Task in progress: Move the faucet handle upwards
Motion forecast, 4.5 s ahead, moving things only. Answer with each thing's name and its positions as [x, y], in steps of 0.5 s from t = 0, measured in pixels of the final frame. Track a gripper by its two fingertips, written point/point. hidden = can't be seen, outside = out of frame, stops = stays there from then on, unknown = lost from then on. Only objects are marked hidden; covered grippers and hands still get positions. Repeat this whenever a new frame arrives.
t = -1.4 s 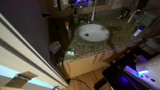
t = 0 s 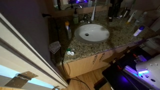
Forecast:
gripper: [115, 17]/[111, 22] [102, 21]/[95, 24] [98, 19]/[90, 21] [97, 15]/[89, 15] [96, 15]/[88, 16] [92, 15]/[85, 16] [91, 16]/[86, 16] [89, 17]/[87, 17] [89, 15]/[87, 14] [89, 11]/[87, 10]

